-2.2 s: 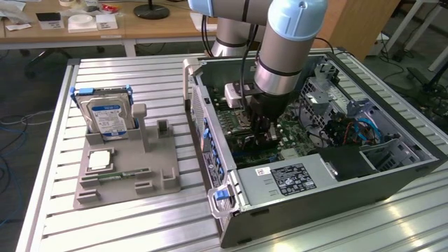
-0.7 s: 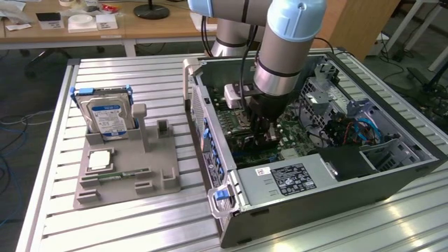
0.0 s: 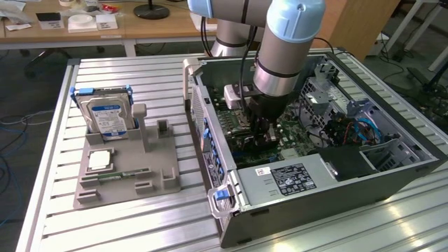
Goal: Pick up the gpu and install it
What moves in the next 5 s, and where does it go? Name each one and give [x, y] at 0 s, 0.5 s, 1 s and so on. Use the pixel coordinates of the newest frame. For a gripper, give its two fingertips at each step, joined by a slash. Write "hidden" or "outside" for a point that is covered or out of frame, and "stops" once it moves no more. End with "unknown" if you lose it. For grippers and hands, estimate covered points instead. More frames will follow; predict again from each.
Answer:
gripper: [252, 141]/[255, 147] [252, 141]/[255, 147] [252, 139]/[256, 149] [251, 136]/[257, 151] [251, 134]/[258, 150] [252, 130]/[259, 146] [253, 126]/[260, 142] [255, 122]/[262, 138] [255, 121]/[262, 137] [255, 119]/[263, 135] [256, 117]/[263, 133]

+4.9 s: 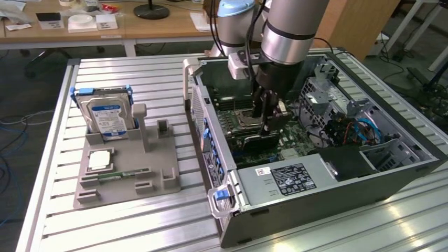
gripper: [256, 117]/[263, 133] [256, 117]/[263, 133] [256, 117]/[263, 133] [256, 117]/[263, 133] [257, 120]/[262, 131] [258, 124]/[260, 128] stops

